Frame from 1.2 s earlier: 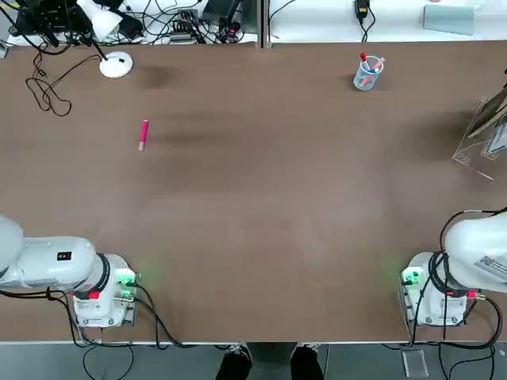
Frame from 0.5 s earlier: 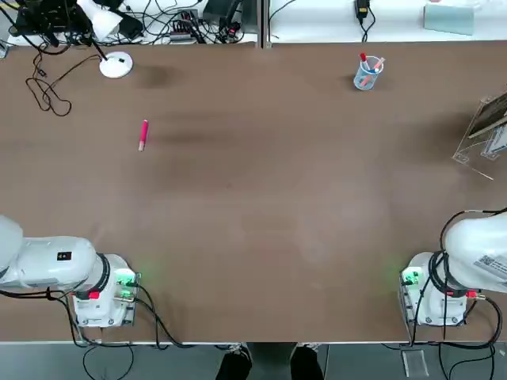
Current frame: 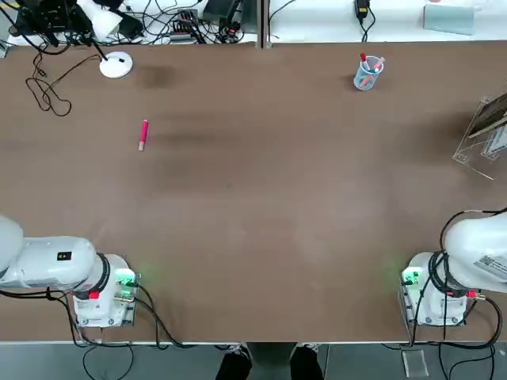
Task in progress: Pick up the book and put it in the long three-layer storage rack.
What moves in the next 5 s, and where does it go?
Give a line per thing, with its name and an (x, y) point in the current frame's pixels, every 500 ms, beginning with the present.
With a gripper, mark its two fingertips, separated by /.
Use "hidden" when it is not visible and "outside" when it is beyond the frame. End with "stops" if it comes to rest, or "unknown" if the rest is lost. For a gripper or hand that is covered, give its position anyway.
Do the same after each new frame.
left gripper: (56, 45)/(89, 44) (56, 45)/(89, 44) (56, 45)/(88, 43) (56, 44)/(88, 42) (52, 42)/(85, 40) (48, 39)/(81, 37) (45, 37)/(78, 35) stops
right gripper: outside (498, 76)/(505, 82) (482, 69)/(502, 76) (467, 63)/(496, 69) (454, 58)/(482, 63) (442, 53)/(470, 56) (435, 49)/(464, 51) (430, 40)/(460, 42) (435, 31)/(468, 30) (439, 18)/(475, 16) (438, 17)/(474, 16)

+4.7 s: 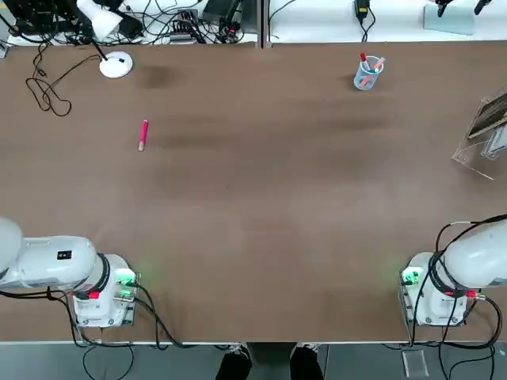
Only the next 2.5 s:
right gripper: (440, 16)/(476, 13) (436, 18)/(473, 17) (433, 22)/(467, 24) (435, 16)/(471, 17) (440, 9)/(478, 10) (437, 11)/(475, 12)

